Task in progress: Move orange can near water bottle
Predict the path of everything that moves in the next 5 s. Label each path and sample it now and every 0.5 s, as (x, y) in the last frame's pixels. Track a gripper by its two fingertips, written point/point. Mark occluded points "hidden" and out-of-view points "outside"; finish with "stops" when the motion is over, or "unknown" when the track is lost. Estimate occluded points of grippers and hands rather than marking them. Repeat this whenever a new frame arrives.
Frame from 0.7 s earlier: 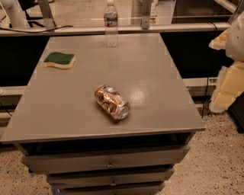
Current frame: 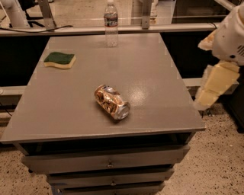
orange can: (112, 102) (112, 102) (112, 102) (112, 102) (112, 102) (111, 102) (111, 99) (112, 93) (113, 86) (109, 76) (97, 63)
robot gripper: (198, 106)/(200, 46) (165, 110)/(176, 57) (131, 115)/(152, 69) (106, 119)/(132, 80) (96, 125)/(119, 91) (97, 121)/(115, 94) (102, 114)/(114, 93) (105, 107)/(115, 88) (107, 99)/(117, 81) (105, 89)/(114, 72) (92, 74)/(101, 59)

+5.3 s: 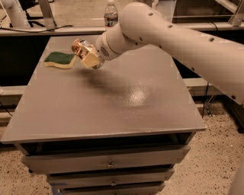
orange can: (88, 54) (81, 57) (80, 59) (81, 59) (81, 60) (81, 60) stops
robot gripper: (84, 64)/(92, 51) (78, 66)/(86, 53) (77, 68)/(85, 55) (77, 69)/(85, 56) (78, 69)/(85, 56) (78, 72)/(86, 55) (77, 77)/(87, 52) (80, 81)/(91, 50) (82, 82)/(93, 50) (88, 80)/(103, 47) (106, 77)/(125, 44)

